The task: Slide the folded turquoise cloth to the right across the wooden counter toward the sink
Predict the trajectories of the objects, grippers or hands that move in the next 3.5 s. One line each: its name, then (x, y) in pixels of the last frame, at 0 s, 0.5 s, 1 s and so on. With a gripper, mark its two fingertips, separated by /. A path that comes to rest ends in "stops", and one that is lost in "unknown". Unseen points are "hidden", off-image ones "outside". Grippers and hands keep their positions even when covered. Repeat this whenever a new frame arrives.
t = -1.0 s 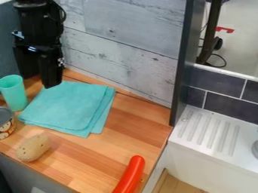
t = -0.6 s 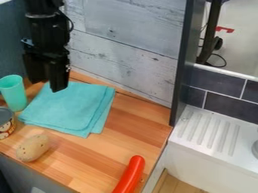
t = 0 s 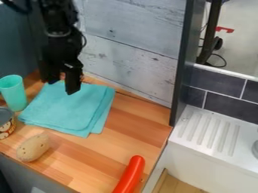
folded turquoise cloth: (70, 108) (70, 108) (72, 107) (81, 111) (95, 118) (104, 123) (120, 131) (120, 131)
black robot gripper: (52, 82)/(73, 93) (57, 95)/(75, 104) (59, 104)/(75, 112) (67, 107)/(84, 115) (81, 113)/(97, 121) (89, 116)/(105, 125) (106, 122)/(121, 132) (96, 99)/(114, 110)

